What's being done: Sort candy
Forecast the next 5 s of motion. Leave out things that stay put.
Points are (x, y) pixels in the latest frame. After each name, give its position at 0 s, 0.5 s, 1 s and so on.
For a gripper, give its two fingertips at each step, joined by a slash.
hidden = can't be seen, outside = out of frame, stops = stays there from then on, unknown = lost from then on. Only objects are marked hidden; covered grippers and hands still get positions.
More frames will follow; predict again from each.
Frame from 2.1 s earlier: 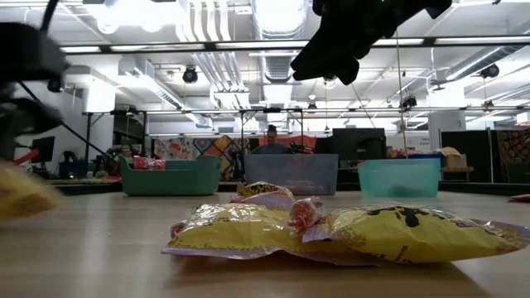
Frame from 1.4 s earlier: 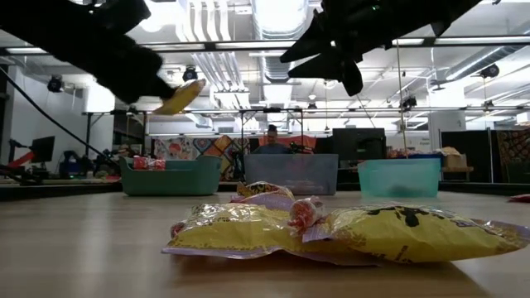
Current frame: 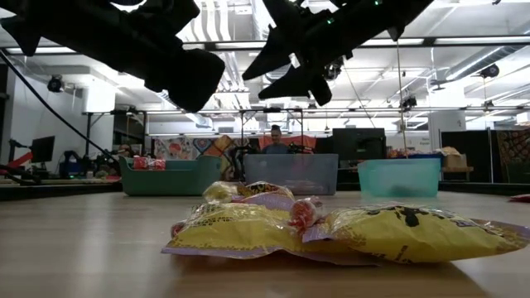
yellow Sour Patch candy bag: (226, 194) (226, 194) (226, 194) (226, 194) (232, 194) (242, 194) (260, 194) (264, 194) (269, 194) (273, 195) (273, 195)
robot's left gripper: (214, 88)/(214, 88) (216, 97)/(216, 97) (175, 128)/(175, 128) (190, 162)/(194, 160) (201, 192)/(211, 191) (215, 198)/(220, 199) (215, 201)/(215, 201) (196, 202)/(196, 202) (176, 190)/(176, 190) (185, 183)/(185, 183) (191, 166)/(191, 166)
robot's right gripper: (246, 80)/(259, 96) (249, 100)/(263, 114) (236, 167)/(250, 170) (238, 172)/(249, 171) (244, 179)/(253, 177) (244, 180)/(254, 179) (249, 196)/(256, 194) (252, 180)/(258, 179) (269, 172)/(272, 169) (269, 202)/(271, 192) (269, 201)/(269, 199)

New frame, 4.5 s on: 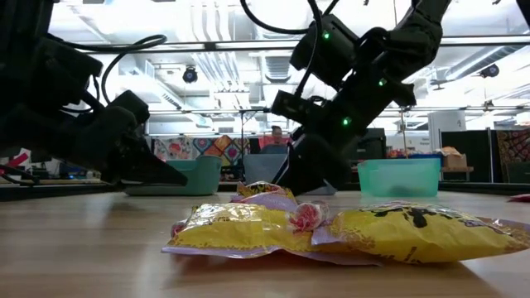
yellow Sour Patch candy bag: (273, 195) (273, 195) (251, 126) (239, 42) (229, 33) (218, 44) (205, 94) (214, 82) (215, 87) (248, 100) (296, 129)
robot's left gripper: (185, 183)/(185, 183) (191, 166)/(191, 166) (220, 107)/(218, 102) (217, 91)/(208, 81) (228, 59)/(219, 47) (219, 65)/(218, 64) (204, 111)/(204, 111) (216, 101)/(216, 101) (215, 106)/(215, 106) (210, 119)/(209, 111) (192, 119)/(189, 108)
robot's right gripper: (269, 202)/(271, 192) (269, 201)/(269, 199) (248, 117)/(248, 117) (250, 35)/(250, 35) (231, 24)/(231, 24) (232, 24)/(229, 34) (233, 69)/(239, 86) (219, 73)/(226, 85) (222, 80)/(222, 81) (255, 92)/(255, 92) (375, 119)/(375, 119)

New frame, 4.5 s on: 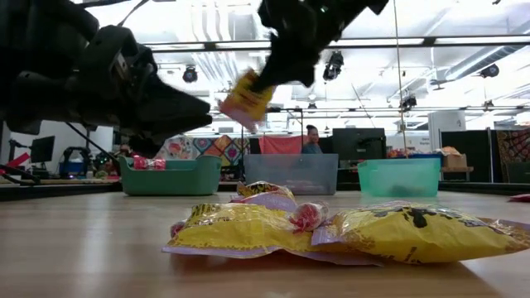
yellow Sour Patch candy bag: (248, 100) (296, 129) (344, 158) (383, 183) stops
yellow Sour Patch candy bag: (264, 198) (264, 198) (264, 198) (264, 198) (264, 198) (264, 198) (264, 198) (264, 198) (264, 198) (264, 198) (276, 190)
robot's left gripper: (210, 119)/(209, 111) (192, 119)/(189, 108) (184, 105)/(180, 94) (184, 104)/(180, 92) (201, 88)/(197, 74) (195, 80)/(188, 63) (212, 91)/(204, 73) (233, 129)/(228, 108) (253, 177)/(258, 163) (251, 195)/(256, 185) (253, 193)/(254, 192)
robot's right gripper: (255, 92)/(255, 92) (375, 119)/(375, 119) (382, 155)/(382, 155) (372, 147)/(373, 146) (343, 92)/(344, 96) (344, 69)/(343, 78) (362, 91)/(360, 101) (455, 87)/(448, 105) (459, 89)/(450, 105) (445, 91)/(436, 105) (438, 91)/(430, 104)

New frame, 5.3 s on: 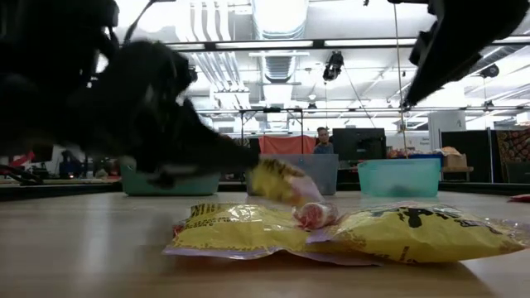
yellow Sour Patch candy bag: (285, 185) (263, 147) (258, 132) (269, 118) (265, 134) (251, 164) (248, 192) (247, 198) (247, 200) (245, 203) (242, 203)
robot's left gripper: (255, 163)/(255, 163) (254, 104)/(254, 104) (251, 89)/(251, 89) (270, 62)/(270, 62) (270, 76)/(270, 76) (253, 121)/(253, 121) (211, 188)/(211, 189) (236, 136)/(236, 134) (252, 187)/(252, 187) (252, 178)/(252, 178) (241, 200)/(241, 200)
robot's right gripper: (417, 91)/(411, 101) (355, 68)/(353, 75) (313, 48)/(315, 56) (294, 90)/(296, 96) (295, 86)/(297, 95) (300, 93)/(302, 101) (307, 106)/(309, 113) stops

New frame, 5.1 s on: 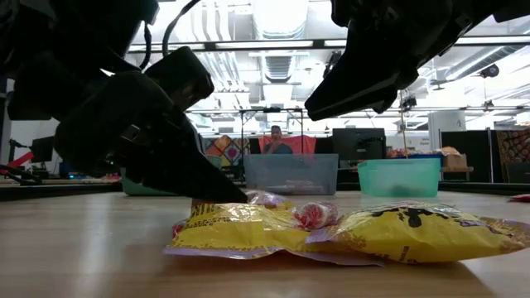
yellow Sour Patch candy bag: (241, 203) (235, 205) (236, 205) (237, 205) (237, 205) (237, 205) (237, 205) (237, 205) (235, 205) (224, 202) (246, 189)
robot's left gripper: (240, 202)/(240, 202) (236, 179)/(236, 179) (219, 195)/(219, 195) (207, 209)/(207, 209) (206, 210)/(206, 210) (205, 218)/(205, 218) (207, 218)/(207, 218) (213, 211)/(213, 211) (219, 174)/(219, 174) (169, 61)/(169, 61) (157, 43)/(157, 43)
robot's right gripper: (308, 110)/(311, 117) (302, 110)/(306, 118) (275, 160)/(280, 166) (267, 166)/(273, 170) (267, 166)/(273, 173) (262, 170)/(268, 173) (261, 170)/(268, 174) (261, 171)/(267, 176) (260, 169)/(265, 173) (237, 215)/(243, 215) (230, 202)/(230, 202)

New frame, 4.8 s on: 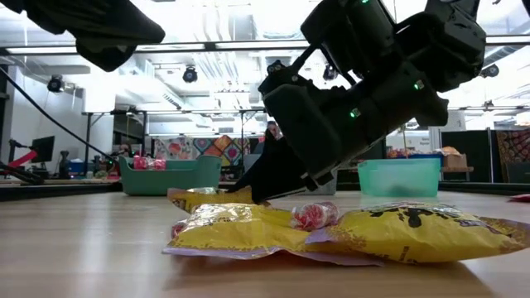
yellow Sour Patch candy bag: (217, 200) (288, 172) (360, 144) (390, 143) (394, 160) (397, 177) (398, 184) stops
flat red candy packet: hidden hidden hidden hidden hidden hidden hidden (503, 187) (330, 154) (217, 198) (217, 198)
robot's left gripper: (158, 33)/(158, 33) (157, 57)/(157, 57) (163, 57)/(163, 57) (162, 58)/(162, 58) (164, 55)/(164, 55) (169, 70)/(169, 70) (172, 62)/(172, 62) (173, 62)/(173, 62) (196, 18)/(196, 17) (180, 38)/(176, 26) (152, 74)/(147, 72)
robot's right gripper: (232, 209)/(234, 209) (239, 133)/(239, 134) (370, 113)/(370, 113) (386, 134)/(390, 133) (355, 106)/(364, 110) (516, 107)/(522, 123) outside outside (357, 75)/(357, 75) (295, 62)/(295, 62) (248, 125)/(250, 126)

